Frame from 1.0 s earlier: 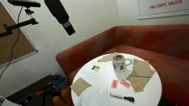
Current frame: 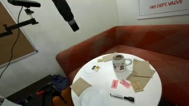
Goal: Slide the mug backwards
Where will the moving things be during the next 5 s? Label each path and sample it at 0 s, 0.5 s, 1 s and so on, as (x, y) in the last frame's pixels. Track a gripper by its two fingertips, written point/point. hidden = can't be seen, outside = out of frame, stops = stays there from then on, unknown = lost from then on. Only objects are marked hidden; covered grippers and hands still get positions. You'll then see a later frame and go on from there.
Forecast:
gripper: (77, 30)/(74, 24) (85, 33)/(85, 26) (92, 40)/(95, 32) (100, 49)/(104, 41) (107, 57)/(113, 48) (113, 63)/(118, 54) (113, 66)/(119, 58) (113, 67)/(119, 60) (116, 68)/(122, 60) (115, 68)/(121, 60) (117, 67)/(119, 63)

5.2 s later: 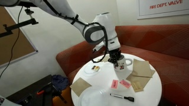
white cartoon mug: (120, 63) (116, 64) (111, 66) (106, 69) (102, 71) stops
gripper: (117, 66)/(118, 65) (116, 66)/(117, 65) (110, 67)/(110, 67) (101, 72)/(102, 71) (97, 74)/(98, 74) (94, 77)/(98, 74) (90, 75)/(99, 68) (88, 72)/(97, 64) (91, 66)/(98, 57) (95, 59)/(98, 50) (99, 56)/(98, 49)

